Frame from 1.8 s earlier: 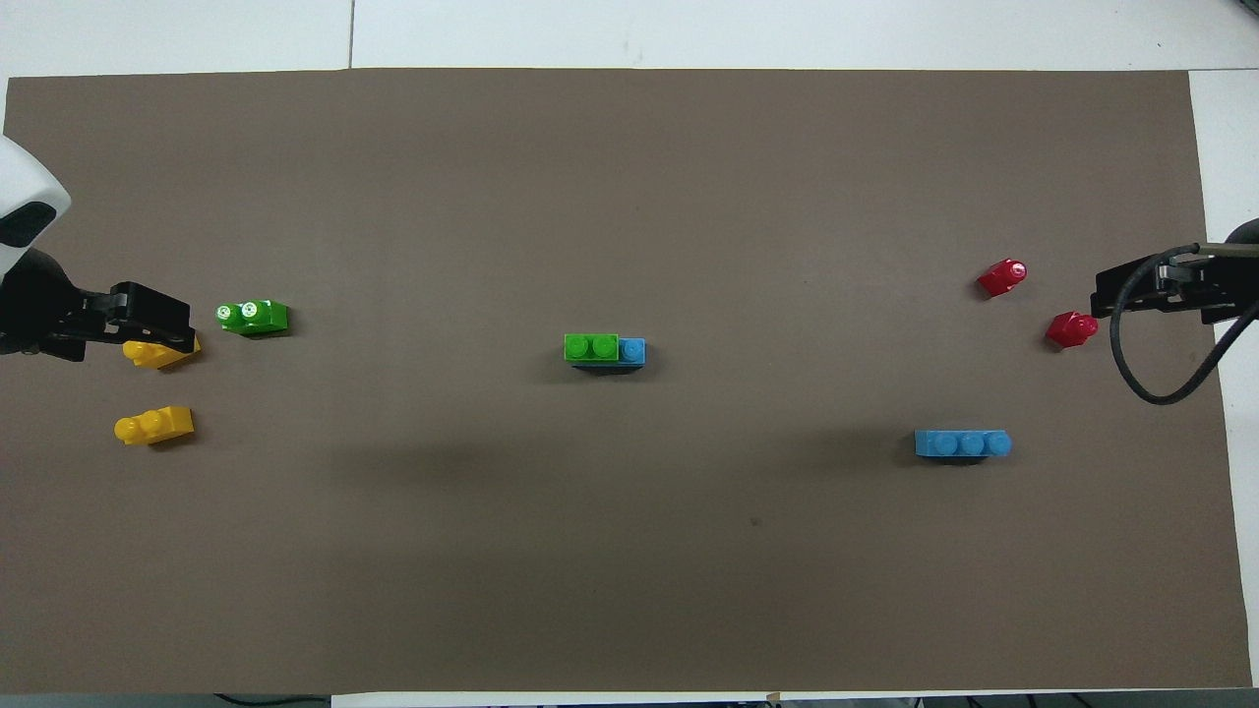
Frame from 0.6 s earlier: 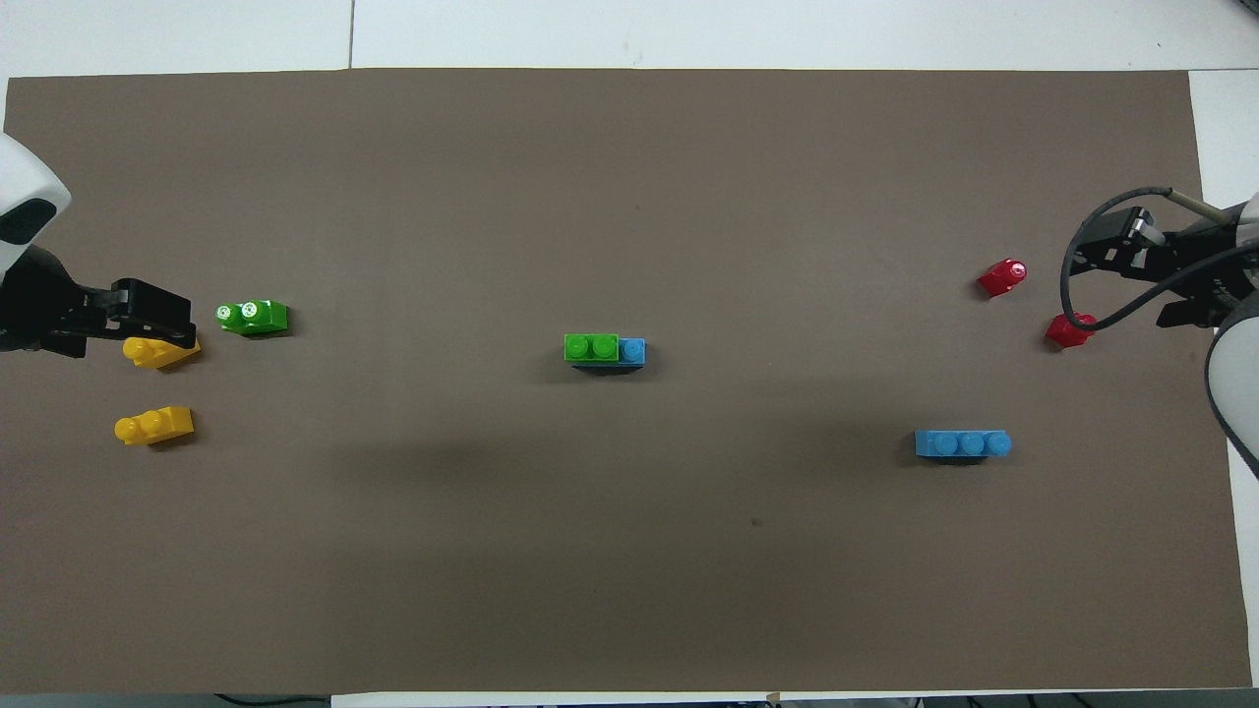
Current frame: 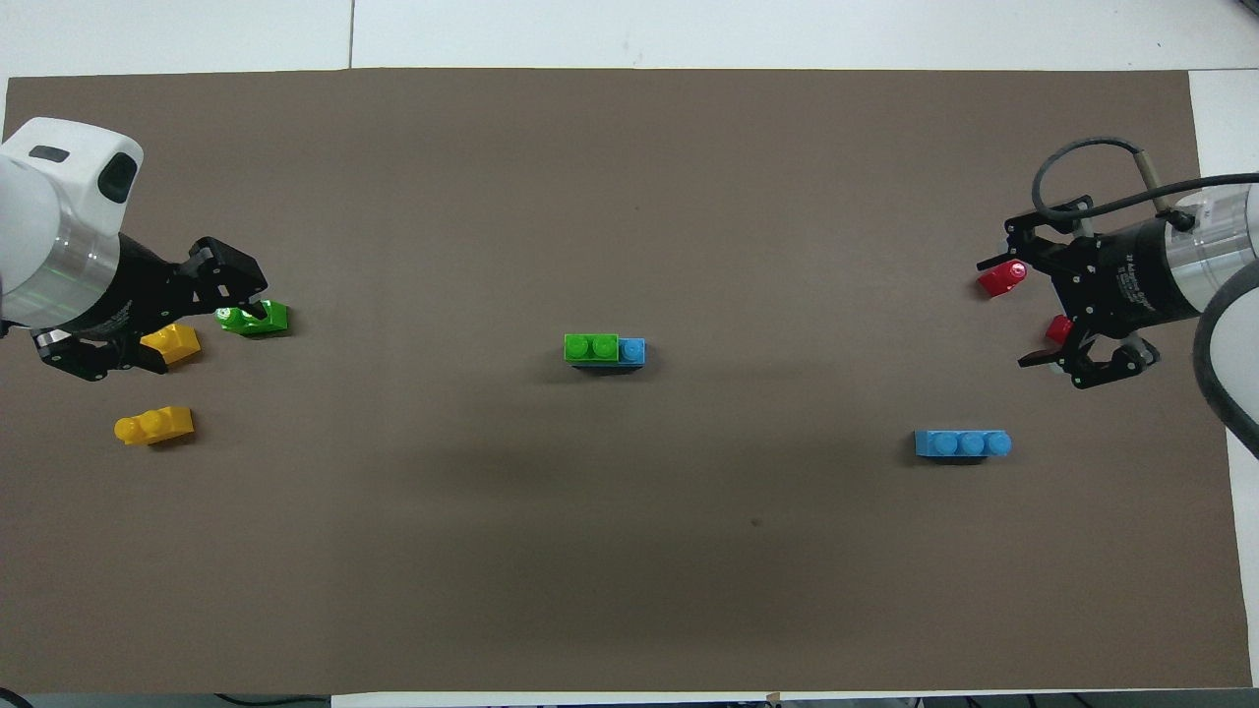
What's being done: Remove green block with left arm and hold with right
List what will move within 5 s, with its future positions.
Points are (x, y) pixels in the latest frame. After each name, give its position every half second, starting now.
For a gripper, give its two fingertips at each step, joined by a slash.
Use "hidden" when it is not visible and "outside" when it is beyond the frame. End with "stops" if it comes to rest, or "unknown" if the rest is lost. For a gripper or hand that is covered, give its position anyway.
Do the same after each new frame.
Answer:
robot's left gripper: (252, 309)/(159, 359) (352, 286)/(294, 362) (415, 262)/(399, 346) (527, 287)/(528, 366) (555, 288)/(563, 365) (571, 305)/(579, 378) (571, 307)/(579, 380) (572, 303)/(583, 375) (572, 305)/(584, 376) (571, 309)/(584, 379) (578, 316)/(590, 386)
robot's right gripper: (1024, 354)/(985, 268) (887, 344)/(875, 256) (792, 337)/(798, 251) (762, 375)/(754, 296) (739, 366)/(731, 290) (704, 359)/(695, 284) (681, 348)/(672, 273) (650, 366)/(643, 296) (636, 379)/(630, 310) (631, 385)/(627, 316) (633, 389)/(629, 321)

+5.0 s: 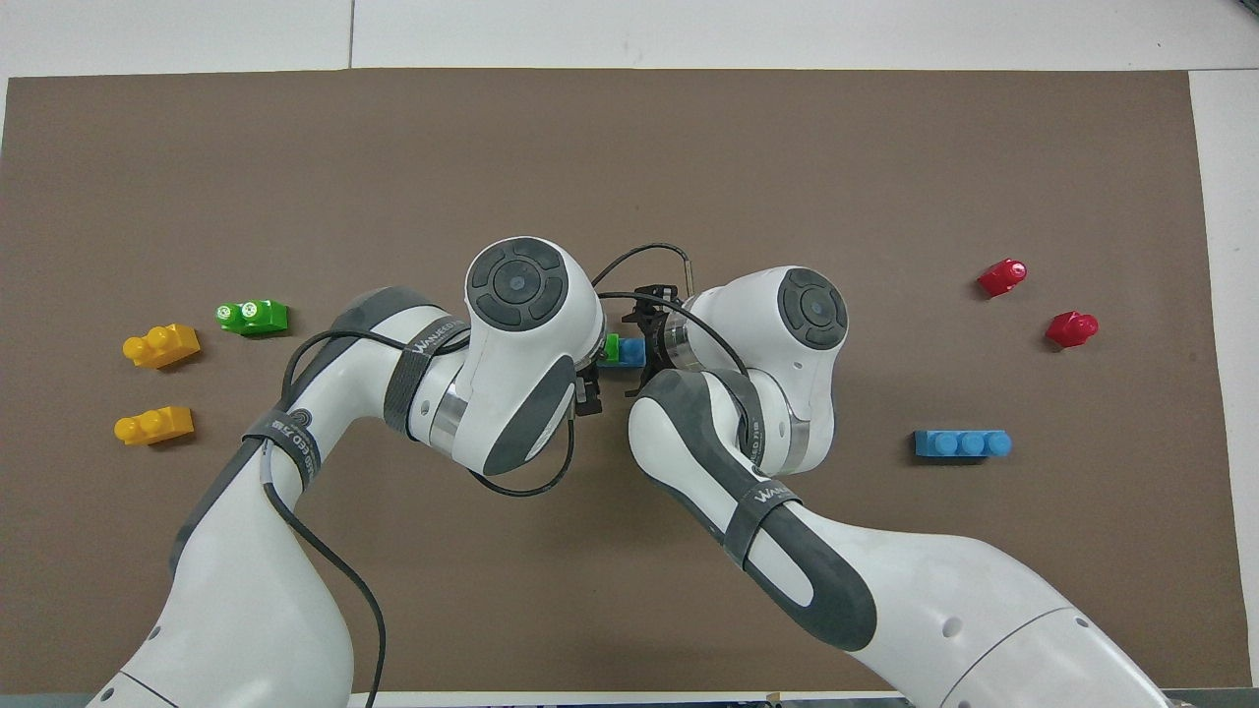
green block: (590, 348) hidden (594, 348) (594, 348) (593, 347) (536, 354) (408, 393) (300, 424) (253, 439) stops
long blue block: (608, 354) (608, 354) (611, 351) (612, 350) (610, 353) (612, 348) (661, 299) (784, 283) (904, 302) (933, 320) (931, 330)
robot's left gripper: (577, 315)/(590, 385) (584, 322)/(596, 392) (585, 323)/(596, 393) (585, 328)/(594, 387) (581, 334)/(585, 361) (528, 334)/(524, 364) (425, 364)/(407, 392) (287, 396)/(257, 410) (260, 429)/(230, 434) (272, 413)/(244, 418) (269, 407)/(242, 412)
robot's right gripper: (633, 389)/(629, 321) (629, 377)/(629, 335) (629, 365)/(629, 341) (630, 361)/(630, 336) (627, 365)/(627, 340) (630, 360)/(631, 336) (643, 326)/(644, 300) (815, 285)/(813, 257) (937, 319)/(932, 291) (949, 337)/(946, 311) (945, 345)/(943, 320)

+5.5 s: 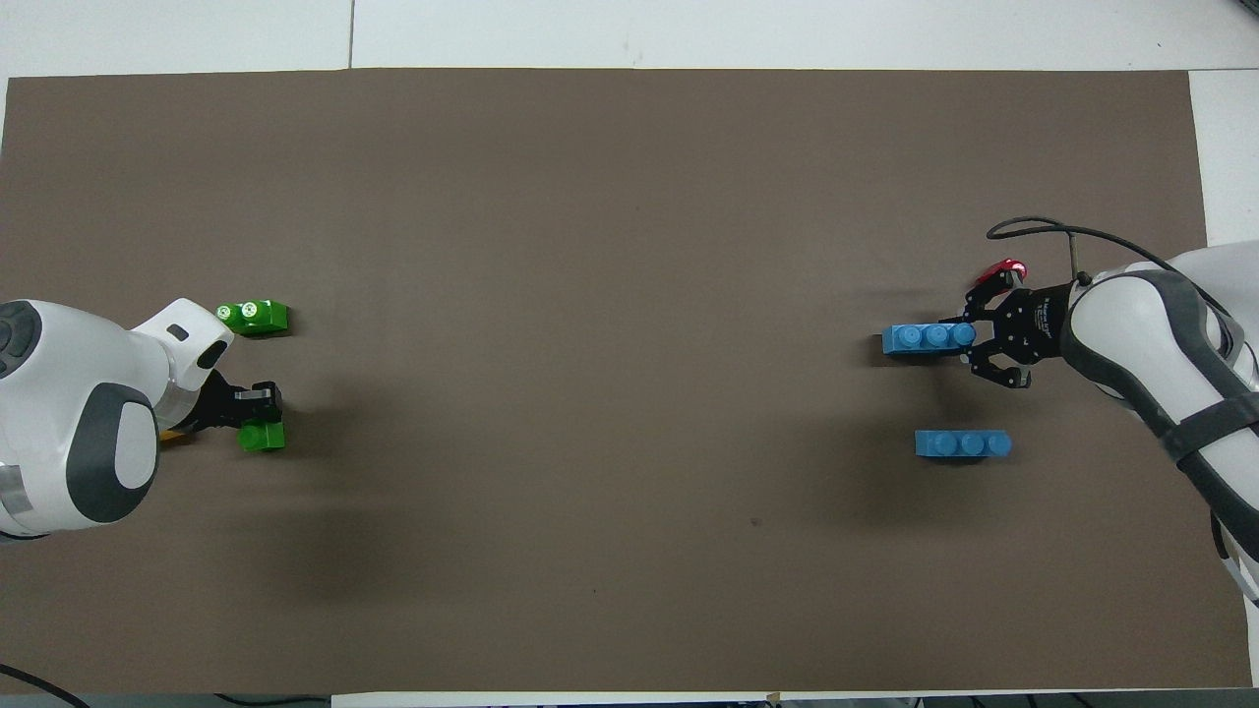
robot's left gripper: (272, 411)/(240, 417) (284, 402)/(214, 415) (232, 370)/(151, 384) (187, 376)/(96, 391) (156, 359)/(56, 373) (170, 320)/(71, 331) stops
robot's right gripper: (944, 350)/(942, 324) (943, 359)/(939, 334) (946, 358)/(941, 330) (961, 362)/(949, 300) (1029, 332)/(1010, 255) (1141, 283)/(1093, 204) (1219, 299)/(1130, 258) (1242, 297)/(1137, 276) (1240, 309)/(1131, 296) stops

